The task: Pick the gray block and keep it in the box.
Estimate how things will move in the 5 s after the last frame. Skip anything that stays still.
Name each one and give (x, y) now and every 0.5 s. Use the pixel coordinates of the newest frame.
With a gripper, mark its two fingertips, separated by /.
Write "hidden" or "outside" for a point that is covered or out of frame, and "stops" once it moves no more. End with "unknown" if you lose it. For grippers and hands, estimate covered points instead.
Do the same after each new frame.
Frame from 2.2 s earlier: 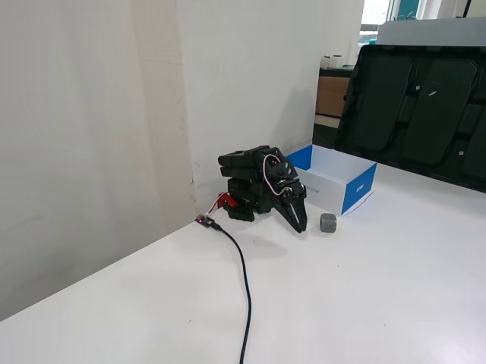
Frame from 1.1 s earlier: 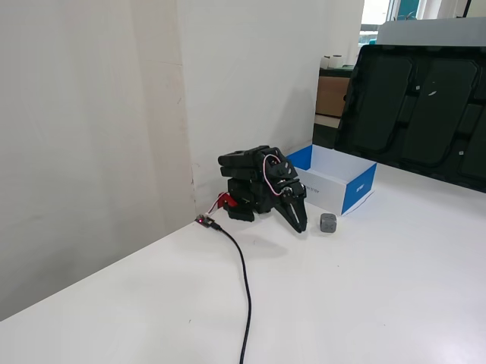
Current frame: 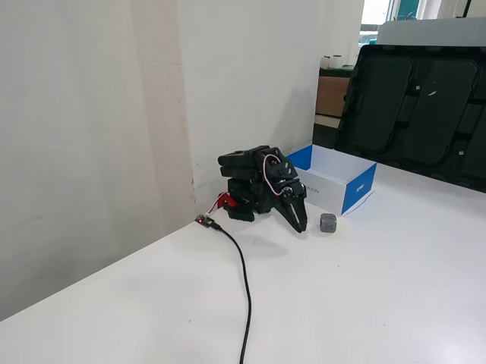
gray block: (328, 223) (328, 223) (328, 223) (328, 223) (328, 223) (328, 223) (328, 223) (328, 223) (328, 223) (334, 212) (342, 198)
gripper: (303, 233)/(303, 233) (307, 229)/(307, 229) (313, 215)/(313, 215) (318, 210)/(318, 210) (319, 210)/(321, 210) (317, 213)/(337, 213) (314, 217)/(337, 218) (314, 222)/(337, 224) (316, 226)/(330, 227) (318, 224)/(328, 225) (325, 212)/(335, 212)

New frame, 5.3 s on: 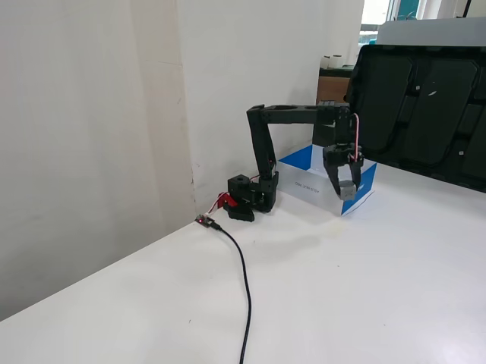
gray block: (347, 190) (346, 169) (340, 154) (336, 149) hidden hidden hidden hidden hidden hidden hidden
gripper: (338, 194)/(349, 193) (344, 173)/(353, 170) (332, 155)/(339, 152) (329, 158)/(336, 155) (329, 160)/(334, 157) (346, 169)/(347, 169) (347, 193)/(347, 193) (327, 223)/(327, 223) (319, 224)/(319, 224) (315, 224)/(315, 224) (310, 226)/(310, 226)

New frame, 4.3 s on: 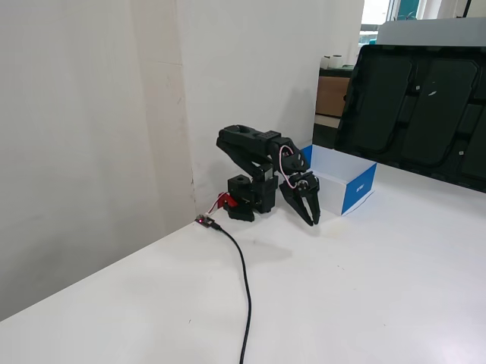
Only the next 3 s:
gripper: (315, 224)/(315, 224) (314, 224)/(314, 224) (306, 230)/(306, 230) stops

